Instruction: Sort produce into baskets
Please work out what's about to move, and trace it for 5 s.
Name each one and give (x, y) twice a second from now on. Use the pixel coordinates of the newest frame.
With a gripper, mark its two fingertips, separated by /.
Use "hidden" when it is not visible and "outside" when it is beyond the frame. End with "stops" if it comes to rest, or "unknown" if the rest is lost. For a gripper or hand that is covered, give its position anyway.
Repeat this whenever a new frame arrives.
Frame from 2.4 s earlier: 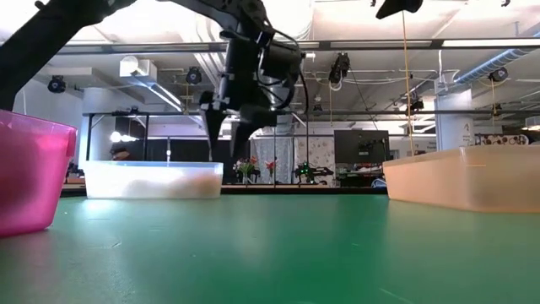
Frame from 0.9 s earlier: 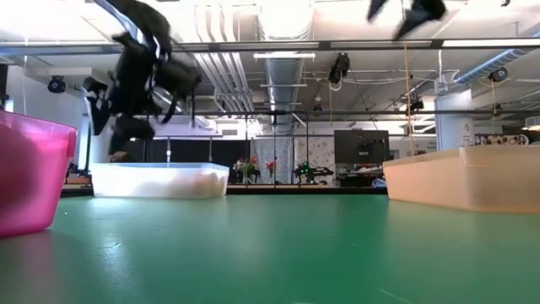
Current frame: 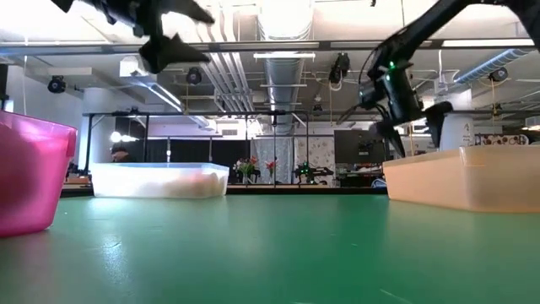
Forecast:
dark red apple: hidden hidden hidden hidden (367, 179) (330, 180) (275, 181) (255, 181) stops
robot's left gripper: (210, 62)/(215, 30) (216, 51)/(220, 17) (209, 63)/(219, 35) (206, 59)/(216, 33) (180, 60)/(187, 32) (167, 66)/(176, 43) (105, 112)/(101, 81) (141, 133)/(140, 131) (217, 119)/(228, 113) (247, 139)/(262, 133) (254, 150)/(270, 150)
robot's right gripper: (405, 155)/(436, 146) (411, 173)/(438, 161) (422, 184)/(441, 173) (391, 183)/(412, 178) (355, 187)/(376, 186) (316, 182)/(329, 184) (257, 174)/(258, 179) (257, 157)/(262, 169) (303, 39)/(304, 61) outside/(336, 21) outside/(349, 19)

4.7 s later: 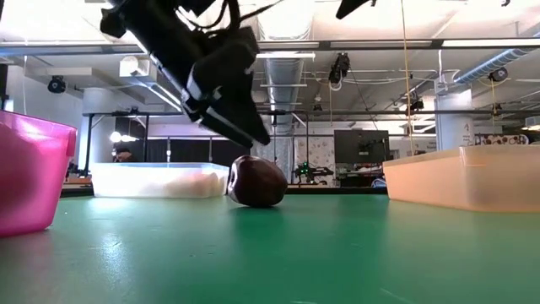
dark red apple: (256, 182) (256, 182) (256, 182) (259, 182) (276, 148) hidden hidden hidden hidden hidden hidden
robot's left gripper: (251, 148)/(266, 146) (261, 159)/(276, 159) (269, 155)/(286, 155) (259, 187)/(274, 193) (258, 198)/(274, 203) (209, 94)/(202, 70) outside outside outside (232, 103)/(254, 75) (197, 77)/(197, 76)
robot's right gripper: outside/(339, 18) outside/(351, 18) outside/(354, 14) outside/(360, 14) outside/(369, 15) outside/(382, 16) outside/(381, 7) outside outside outside outside

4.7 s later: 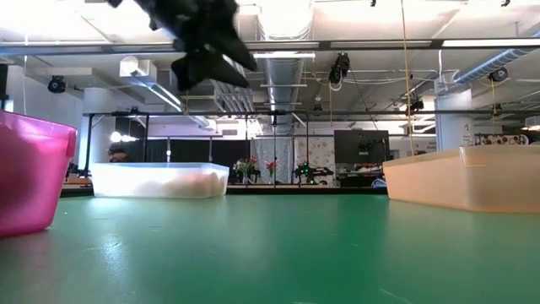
robot's left gripper: (250, 89)/(259, 74) (177, 73)/(178, 68) (151, 71)/(149, 66) (142, 72)/(141, 68) (142, 77)/(141, 73) (137, 73)/(133, 70) (137, 85)/(132, 82) stops
robot's right gripper: outside (364, 20)/(364, 22) (373, 45)/(373, 46) (401, 70)/(401, 71) (423, 74)/(423, 75) (422, 84)/(421, 85) stops

